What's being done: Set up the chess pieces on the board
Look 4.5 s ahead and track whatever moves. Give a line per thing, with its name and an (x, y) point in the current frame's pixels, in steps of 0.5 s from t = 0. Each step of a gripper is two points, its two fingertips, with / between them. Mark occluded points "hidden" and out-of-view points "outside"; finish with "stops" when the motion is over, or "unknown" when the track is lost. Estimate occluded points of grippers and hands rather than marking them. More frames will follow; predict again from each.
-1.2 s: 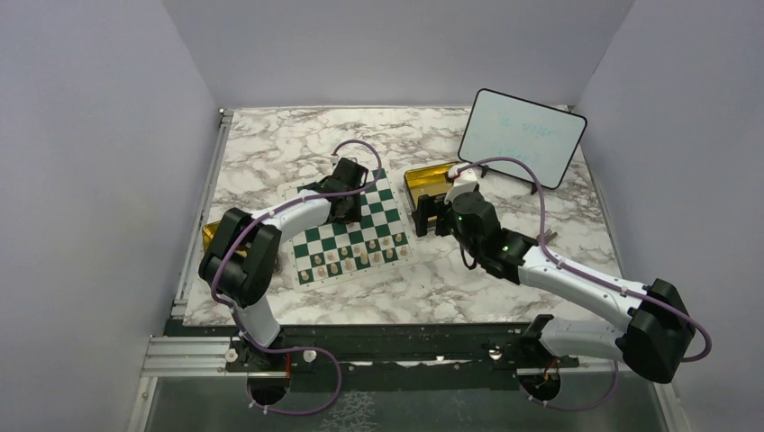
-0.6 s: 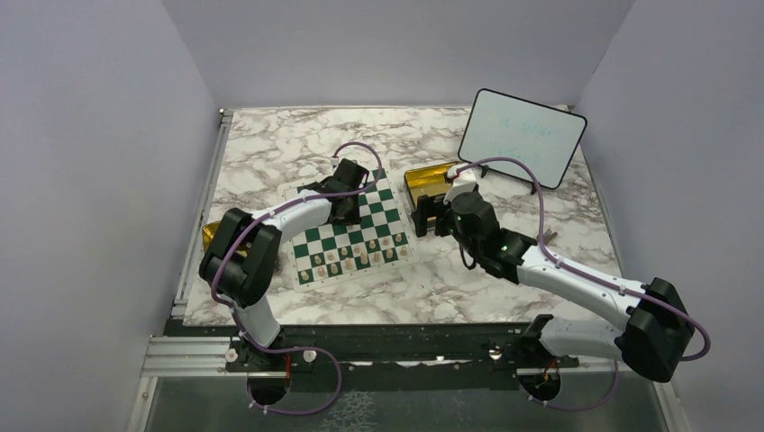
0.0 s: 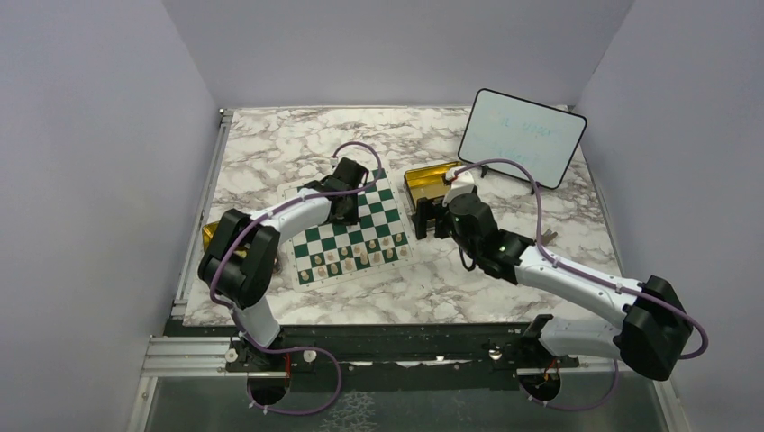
robot's left gripper: (348, 222)/(351, 222) (328, 217)/(332, 216) (301, 240)/(305, 239) (301, 253)/(305, 252) (302, 260)/(306, 259) (300, 261)/(308, 259) (299, 256)/(310, 254) (304, 188)/(326, 183) (310, 188)/(341, 186) (311, 202)/(341, 201)
robot's right gripper: (414, 215)/(447, 207) (415, 219)/(448, 210) (415, 220)/(448, 212) (414, 221)/(446, 213) (415, 224)/(447, 215) (415, 223)/(448, 215) (416, 224)/(448, 215) (416, 214)/(449, 206) (427, 205)/(462, 202) (429, 207)/(463, 205)

